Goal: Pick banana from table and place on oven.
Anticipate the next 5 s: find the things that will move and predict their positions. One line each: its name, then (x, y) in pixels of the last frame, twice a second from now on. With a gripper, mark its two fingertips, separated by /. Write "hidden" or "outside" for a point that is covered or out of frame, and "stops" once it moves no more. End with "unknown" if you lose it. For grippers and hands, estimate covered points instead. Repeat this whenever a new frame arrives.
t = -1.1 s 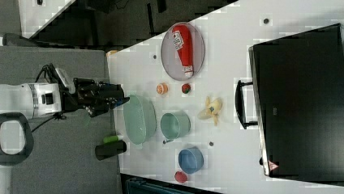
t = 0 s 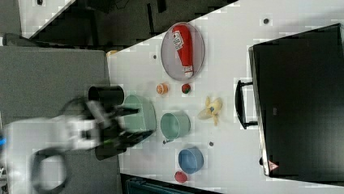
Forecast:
yellow plush peeled banana: (212, 109) (212, 109) (212, 109) (212, 109) (192, 108) (172, 107) (164, 109) (166, 112) (228, 115) (288, 116) (281, 106)
black two-finger gripper: (139, 110)/(154, 131) (181, 107)/(194, 126) (199, 103)/(211, 119) (211, 109)/(221, 119) (192, 108)/(201, 117) (171, 107)/(181, 115) (161, 108)/(173, 117) (161, 110)/(175, 121) (224, 117)/(239, 128) (285, 119)/(299, 131) (261, 105)/(279, 123)

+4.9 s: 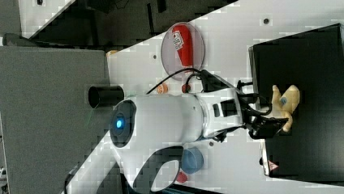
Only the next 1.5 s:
black two-finger gripper: (272, 107)/(288, 120) (217, 104)/(235, 126) (153, 105)/(169, 126) (107, 106)/(121, 125)

